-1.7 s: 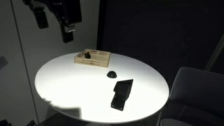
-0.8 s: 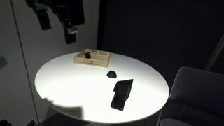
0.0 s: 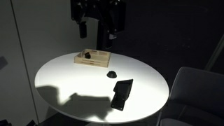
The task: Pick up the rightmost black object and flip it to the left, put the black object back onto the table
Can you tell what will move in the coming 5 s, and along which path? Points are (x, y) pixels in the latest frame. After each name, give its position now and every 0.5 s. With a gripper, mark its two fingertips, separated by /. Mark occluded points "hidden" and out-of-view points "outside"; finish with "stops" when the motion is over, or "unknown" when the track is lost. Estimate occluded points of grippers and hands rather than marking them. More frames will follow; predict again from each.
gripper: (107, 49)/(84, 39) (125, 51)/(102, 44) (132, 54)/(111, 46) (132, 59)/(113, 47) (133, 68)/(115, 52) (132, 75)/(117, 58) (133, 83)/(119, 65) (139, 90)/(125, 71) (135, 93)/(122, 76) (130, 94)/(118, 77) (124, 93)/(114, 76)

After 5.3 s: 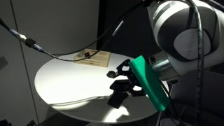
black plastic bracket: (119, 92) (117, 90) (117, 90) (117, 90) (117, 90) (116, 90) (116, 90) (115, 89) (115, 89) (118, 89) (128, 88)
gripper: (121, 91)/(114, 78) (117, 85)/(116, 83) (118, 87)/(115, 82) (122, 94)/(114, 78) (118, 90)/(111, 72) (115, 87)/(109, 69) (112, 88)/(108, 74) (110, 83)/(109, 80) (110, 82)/(109, 80) (111, 80)/(110, 78) (117, 82)/(116, 80)

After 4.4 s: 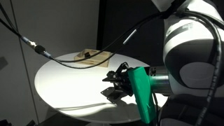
black plastic bracket: (116, 89) (126, 88) (136, 88) (140, 85) (139, 84) (138, 85) (137, 86) (135, 85) (132, 87) (132, 88) (130, 87)
gripper: (110, 81)/(110, 79) (115, 81)/(114, 80) (127, 85)/(126, 83) (133, 84)/(131, 83) (131, 84)/(129, 83) (130, 87)/(129, 86) (130, 89)/(128, 88) (128, 87)/(126, 87) (125, 90)/(123, 89) (125, 91)/(123, 90) (131, 91)/(118, 89)

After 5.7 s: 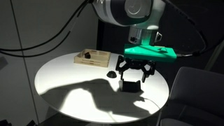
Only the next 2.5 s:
gripper: (142, 82)/(122, 79) (155, 71)/(130, 68) (146, 64)/(122, 58) (121, 49)/(104, 44) (102, 39)/(87, 35) (92, 33)/(76, 30)

